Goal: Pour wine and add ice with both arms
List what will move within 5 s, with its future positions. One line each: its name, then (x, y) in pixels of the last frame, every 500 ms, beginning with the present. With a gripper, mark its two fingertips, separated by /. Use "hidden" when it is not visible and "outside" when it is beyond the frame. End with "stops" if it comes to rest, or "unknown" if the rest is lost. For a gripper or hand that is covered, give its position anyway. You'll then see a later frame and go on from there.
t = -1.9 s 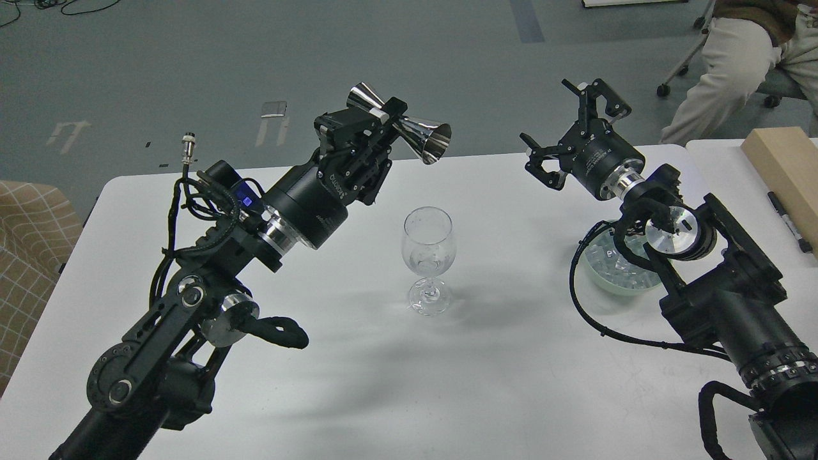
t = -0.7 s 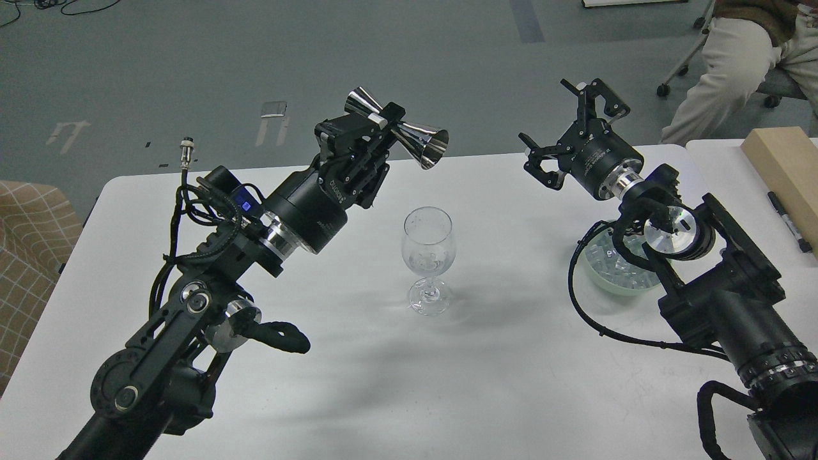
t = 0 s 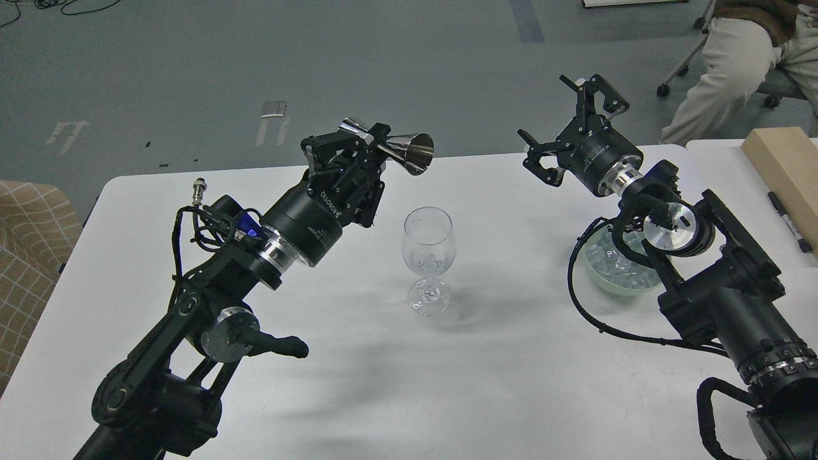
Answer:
steel jigger: (385, 144) (359, 153) (289, 148) (233, 155) (180, 167) (158, 180) (158, 199) (165, 210) (171, 221) (177, 231) (186, 243)
robot's left gripper: (388, 134)/(388, 134) (361, 145)/(361, 146) (287, 141)/(288, 142) (217, 148)/(219, 149) (184, 170)/(187, 170) (156, 181)/(162, 181) (156, 200)/(168, 200) (153, 206)/(174, 205) (156, 211)/(181, 211) (156, 215)/(186, 214) (154, 223)/(188, 222)

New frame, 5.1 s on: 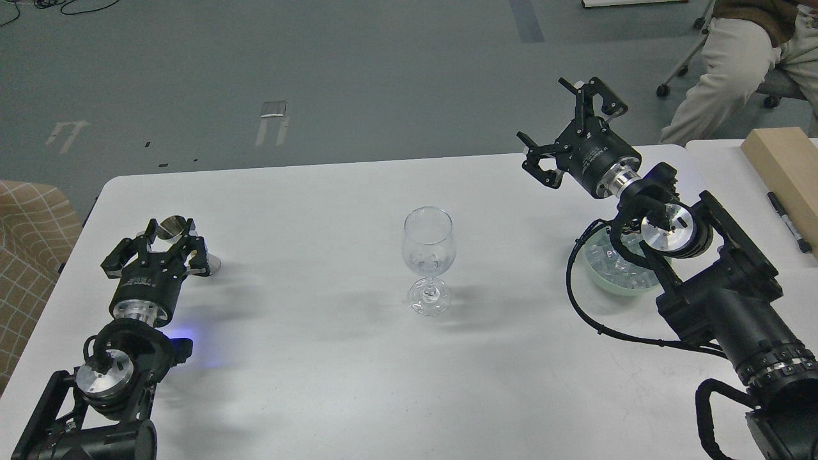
robot's left gripper: (154, 223)/(188, 222) (147, 225)/(194, 224) (133, 211)/(193, 211) (119, 175)/(184, 182) (51, 70)/(132, 102) outside/(204, 48) (187, 52)/(236, 99) (188, 49)/(239, 97) (181, 43)/(233, 91) (176, 40)/(229, 88) (169, 33)/(225, 80)
robot's right gripper: (560, 84)/(521, 133) (559, 85)/(521, 133) (560, 84)/(521, 133) (561, 83)/(522, 131) (557, 82)/(518, 131) (546, 76)/(507, 126) (547, 71)/(508, 121) (542, 58)/(514, 115) (535, 80)/(544, 132) (553, 79)/(588, 114) (589, 128)/(637, 147)

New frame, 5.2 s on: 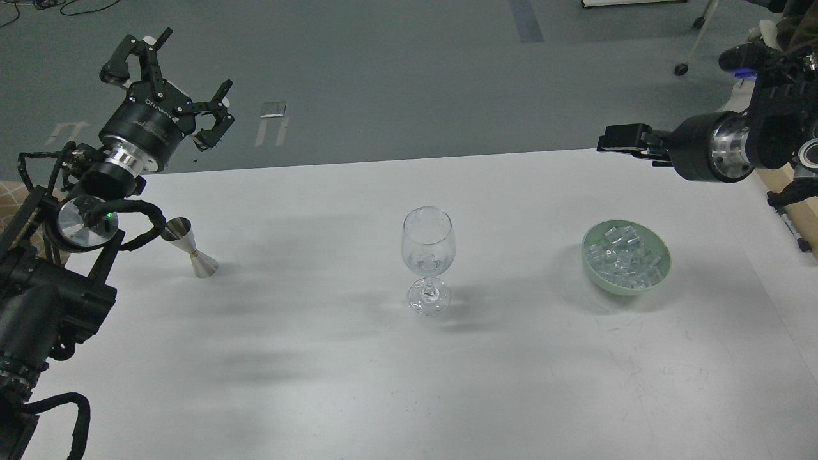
robot's right gripper: (606, 151)/(658, 162) (631, 164)/(688, 157) (612, 209)/(660, 187) (641, 231)/(689, 207) (643, 246)/(686, 221) (636, 265)/(676, 241) (618, 266)/(652, 247) (612, 265)/(640, 249) (614, 264)/(639, 251) (615, 267)/(638, 255) (614, 268)/(633, 259)

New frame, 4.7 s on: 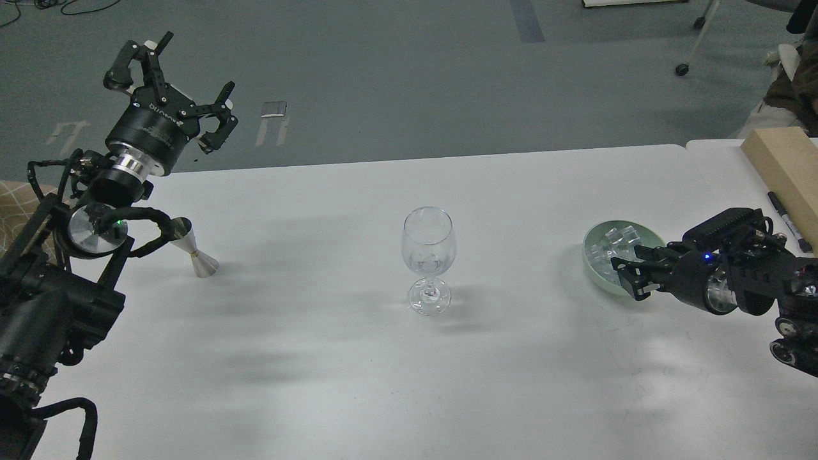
clear ice cube: (624, 264) (624, 262) (624, 260) (621, 247) (605, 214) (572, 164) (530, 126) (470, 135) (412, 144) (412, 156) (419, 168)
robot's right gripper: (614, 267)/(634, 257) (618, 266)/(633, 258) (626, 266)/(628, 266) (624, 252)/(624, 252) (607, 216)/(607, 216) (580, 161)/(580, 161) (523, 119)/(523, 119) (438, 131)/(438, 131) (408, 152)/(408, 152) (409, 166)/(409, 166) (416, 173)/(416, 173)

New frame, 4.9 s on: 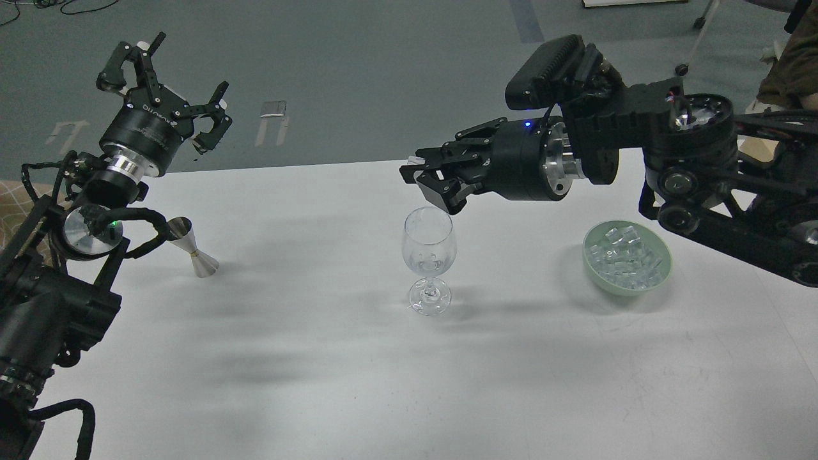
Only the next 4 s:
clear ice cube: (414, 165) (440, 180) (435, 188) (433, 202) (429, 261) stops
robot's left gripper: (162, 37)/(220, 81) (162, 37)/(221, 81) (162, 38)/(220, 82) (162, 39)/(221, 83) (162, 39)/(221, 83) (165, 41)/(223, 85) (168, 43)/(225, 87) (170, 38)/(227, 83) (177, 30)/(235, 76)
robot's right gripper: (412, 172)/(412, 172) (437, 187)/(437, 187) (432, 194)/(432, 194) (414, 215)/(451, 174) (410, 211)/(448, 170) (414, 179)/(455, 146) (444, 69)/(470, 101) outside outside

